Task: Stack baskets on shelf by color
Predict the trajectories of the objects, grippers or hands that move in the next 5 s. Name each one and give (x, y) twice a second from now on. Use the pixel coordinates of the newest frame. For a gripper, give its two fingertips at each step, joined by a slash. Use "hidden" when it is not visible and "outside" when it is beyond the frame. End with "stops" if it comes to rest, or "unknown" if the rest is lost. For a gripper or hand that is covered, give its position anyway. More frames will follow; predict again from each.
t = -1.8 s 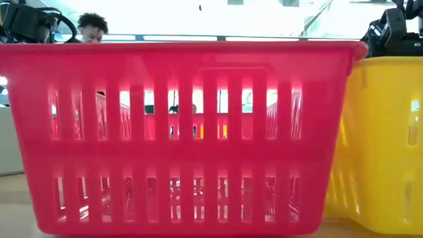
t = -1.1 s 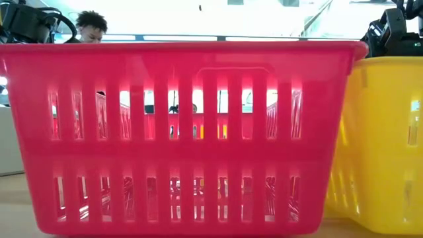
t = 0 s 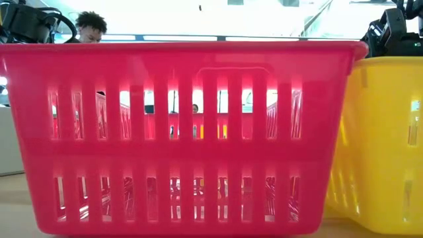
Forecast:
robot's left gripper: (117, 86)/(120, 82) (117, 86)/(120, 82) (117, 86)/(120, 82) (117, 86)/(120, 82) (117, 86)/(120, 82) (117, 86)/(120, 82) (118, 86)/(120, 81) (117, 87)/(120, 80) (119, 83)/(122, 76) (124, 50)/(123, 41) (122, 21)/(119, 10)
robot's right gripper: (324, 60)/(323, 67) (324, 60)/(323, 67) (324, 60)/(323, 67) (323, 60)/(322, 68) (327, 33)/(324, 43) (321, 8)/(320, 18) outside/(284, 5) (260, 25)/(259, 35) (243, 57)/(239, 67) (243, 100)/(238, 107) (248, 135)/(243, 139)

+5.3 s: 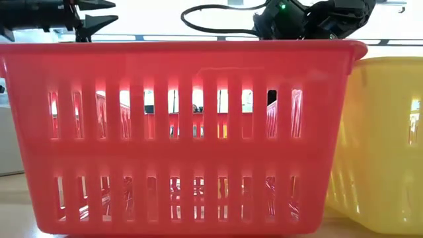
yellow slotted basket: (238, 130) (247, 91) (256, 66) (265, 72) (269, 86) hidden hidden hidden hidden hidden hidden
robot's left gripper: (120, 9)/outside (116, 15)/(115, 6) (126, 15)/(126, 7) (124, 38)/(125, 34) (106, 61)/(107, 58) (99, 78)/(100, 76) (97, 87)/(96, 84) (96, 88)/(94, 84) (89, 89)/(86, 85) (87, 96)/(83, 92) (81, 115)/(76, 113)
robot's right gripper: (249, 140)/(248, 141) (246, 87)/(246, 87) (248, 33)/(248, 33) (264, 81)/(264, 81) (266, 115)/(266, 115) (267, 123)/(267, 123) (267, 123)/(267, 123) (267, 123)/(266, 123) (266, 114)/(265, 112) (266, 86)/(266, 85) (269, 67)/(270, 67)

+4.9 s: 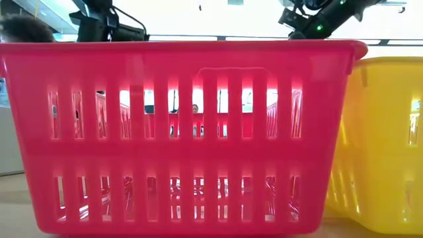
gray plastic basket: hidden hidden hidden hidden (109, 91) (120, 49) (148, 39) (162, 55) (170, 75) (177, 94) (176, 111)
robot's left gripper: (83, 112)/(78, 111) (80, 119)/(75, 119) (76, 118)/(76, 118) (75, 102)/(75, 102) (92, 69)/(92, 69) (115, 27)/(115, 27) (147, 15)/(147, 15) (168, 48)/(168, 48) (177, 74)/(177, 74) (176, 92)/(176, 92) (172, 102)/(172, 102)

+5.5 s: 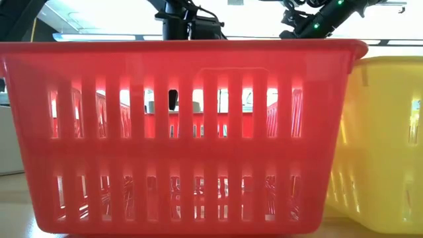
red slotted basket: hidden hidden hidden hidden hidden hidden hidden hidden hidden (276, 38) (238, 50)
robot's left gripper: (172, 102)/(172, 102) (170, 101)/(168, 102) (176, 86)/(174, 88) (183, 57)/(181, 56) (177, 42)/(176, 38) (175, 39)/(175, 35) (176, 39)/(177, 34) (176, 36)/(177, 31) (176, 38)/(176, 33) (167, 36)/(167, 34) (158, 32)/(159, 29)
robot's right gripper: (273, 67)/(276, 67) (272, 65)/(274, 65) (272, 55)/(274, 55) (327, 53)/(323, 57) (414, 63)/(402, 70) outside outside outside (412, 130)/(412, 130) (308, 49)/(308, 49) (236, 51)/(236, 51)

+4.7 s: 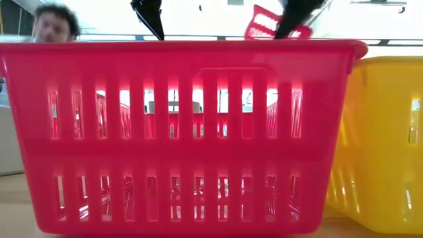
red slotted basket: (276, 38) (234, 62) (228, 94) (228, 117) (226, 128) (225, 134) stops
robot's left gripper: (163, 34)/(163, 32) (157, 32)/(158, 30) (156, 33)/(157, 31) (156, 33)/(157, 31) (157, 33)/(157, 31) (157, 33)/(157, 31) (148, 36)/(148, 34) (124, 26)/(121, 18) outside outside outside
robot's right gripper: (273, 43)/(273, 43) (223, 68)/(223, 68) (226, 100)/(226, 100) (235, 114)/(235, 114) (228, 118)/(228, 118) (226, 122)/(226, 121) (229, 110)/(229, 109) (231, 82)/(232, 83) (244, 61)/(246, 61) (259, 50)/(260, 51) (264, 43)/(265, 44)

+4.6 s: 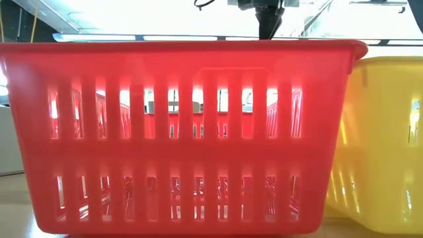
gray plastic basket: (12, 140) (12, 140) (12, 140) (12, 129) (28, 79) (97, 29) (165, 28) (171, 61) (173, 79) (172, 85) (171, 91)
robot's left gripper: outside outside outside outside outside outside (151, 16)/(151, 16) (165, 48)/(165, 48) (163, 70)/(163, 70) (161, 77)/(161, 77) (161, 78)/(161, 78)
robot's right gripper: (262, 48)/(263, 49) (264, 43)/(265, 44) (264, 43)/(266, 44) (266, 43)/(267, 44) (270, 36)/(270, 37) (274, 28)/(275, 29) stops

